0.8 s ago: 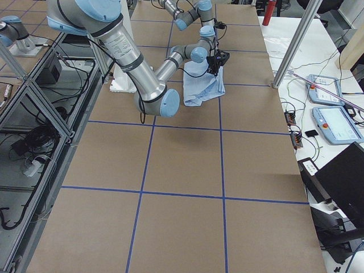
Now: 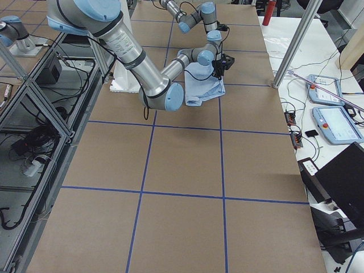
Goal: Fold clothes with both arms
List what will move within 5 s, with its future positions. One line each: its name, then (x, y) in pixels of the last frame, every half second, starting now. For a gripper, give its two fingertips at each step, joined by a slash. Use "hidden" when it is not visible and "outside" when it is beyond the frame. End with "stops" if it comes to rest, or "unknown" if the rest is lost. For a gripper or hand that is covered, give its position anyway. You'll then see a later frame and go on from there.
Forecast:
robot's left gripper: (217, 57)/(217, 57) (214, 55)/(220, 57) (216, 49)/(223, 52) (220, 30)/(223, 34) (221, 10)/(220, 14) outside/(210, 2) outside outside outside outside/(201, 1) outside/(200, 1)
robot's right gripper: (220, 80)/(220, 81) (226, 77)/(221, 83) (228, 74)/(223, 83) (238, 88)/(236, 99) (238, 121)/(241, 135) (216, 157)/(222, 174) (199, 172)/(203, 191) (195, 181)/(197, 201) stops

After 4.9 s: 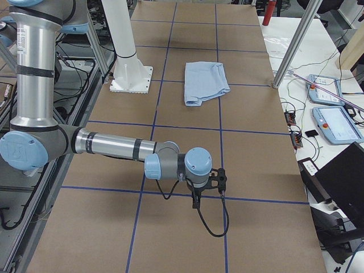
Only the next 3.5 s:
robot's right gripper: (196, 182)/(196, 202) (192, 176)/(190, 196) (192, 172)/(189, 192) (192, 172)/(188, 192) (192, 171)/(188, 191) (192, 169)/(188, 189) stops

